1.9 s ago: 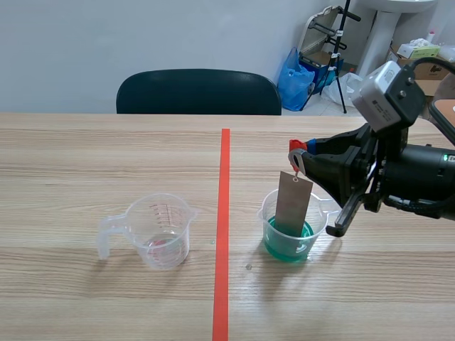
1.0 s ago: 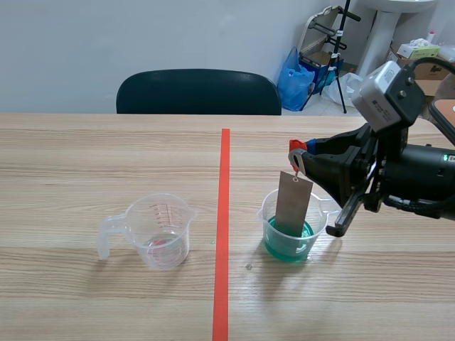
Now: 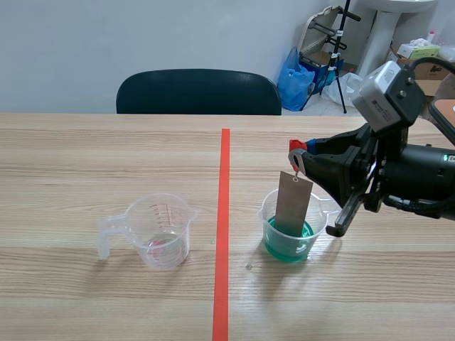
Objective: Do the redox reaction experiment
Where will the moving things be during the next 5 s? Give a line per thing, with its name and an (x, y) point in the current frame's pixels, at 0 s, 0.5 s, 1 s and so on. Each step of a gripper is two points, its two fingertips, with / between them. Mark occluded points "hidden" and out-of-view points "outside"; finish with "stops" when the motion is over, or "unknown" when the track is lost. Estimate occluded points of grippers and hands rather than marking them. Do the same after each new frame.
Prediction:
metal plate with red clip: (293, 198) (289, 192) (289, 181) (296, 152) (297, 135) (305, 122) (313, 109) stops
robot's right gripper: (299, 153)/(300, 152) (298, 151)/(298, 150) (292, 127)/(293, 126) (309, 86)/(310, 85) (314, 62)/(314, 61) (337, 4)/(338, 3) (335, 8)/(336, 7) stops

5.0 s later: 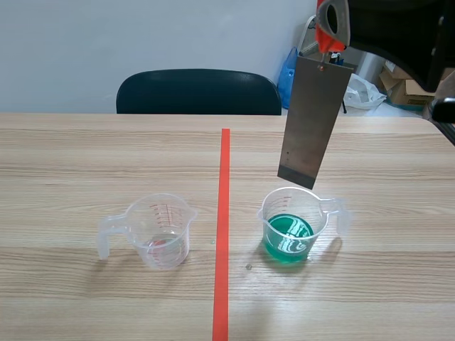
robot's left gripper: outside outside outside outside outside outside outside outside (128, 171)/(128, 171) (207, 167)/(207, 167) (243, 170)/(243, 170)

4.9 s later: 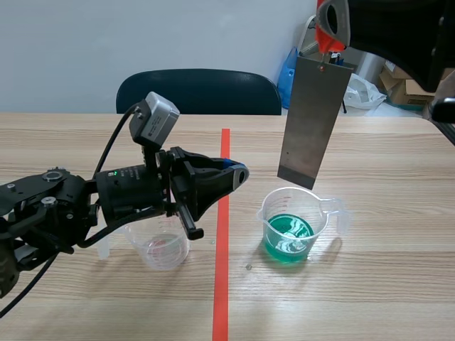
robot's left gripper: (243, 170)/(243, 170) (245, 170)/(245, 170) (240, 172)/(240, 172) (211, 171)/(211, 171) (8, 202)/(8, 202) outside outside outside stops

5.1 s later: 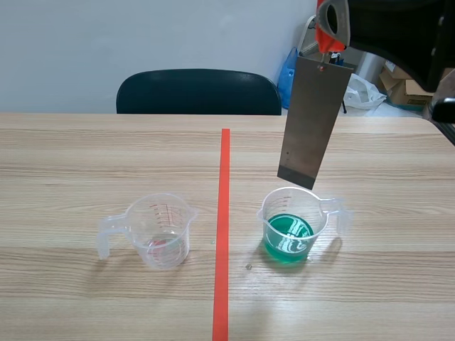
metal plate with red clip: (314, 107) (314, 107) (314, 107) (314, 107) (314, 108) (308, 106) (272, 92) (205, 88) (145, 111) (124, 132) (122, 140)
robot's right gripper: (335, 8)/(336, 7) (335, 8)/(336, 7) (335, 8)/(336, 7) (335, 8)/(336, 7) (335, 8)/(336, 7) (335, 10)/(336, 9) outside outside (121, 22)/(122, 22) (95, 53)/(96, 52) (94, 63)/(95, 62)

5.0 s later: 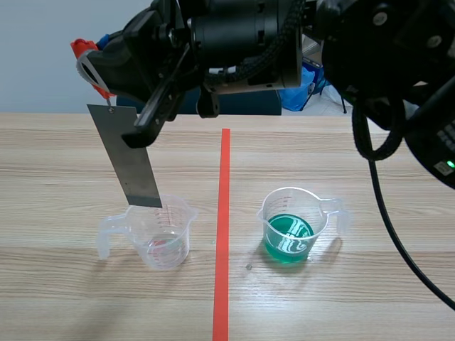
metal plate with red clip: (122, 140) (122, 141) (126, 144) (125, 144) (125, 144) (125, 144) (125, 144) (125, 144) (130, 159) (140, 183) (146, 191)
robot's right gripper: (94, 63)/(95, 62) (94, 64)/(95, 63) (96, 68)/(97, 67) (96, 68)/(97, 67) (96, 68)/(97, 67) (96, 68)/(97, 67) (96, 68)/(97, 67) (96, 67)/(97, 66) (118, 83)/(119, 82) (124, 130)/(124, 129) (138, 146)/(139, 145)

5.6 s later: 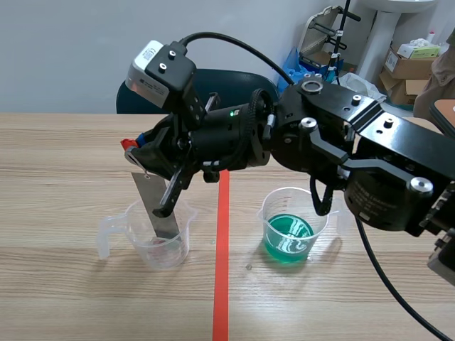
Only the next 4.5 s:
metal plate with red clip: (153, 200) (148, 215) (144, 224) stops
robot's right gripper: (136, 151)/(136, 150) (114, 202)/(139, 143) (113, 205)/(140, 140) stops

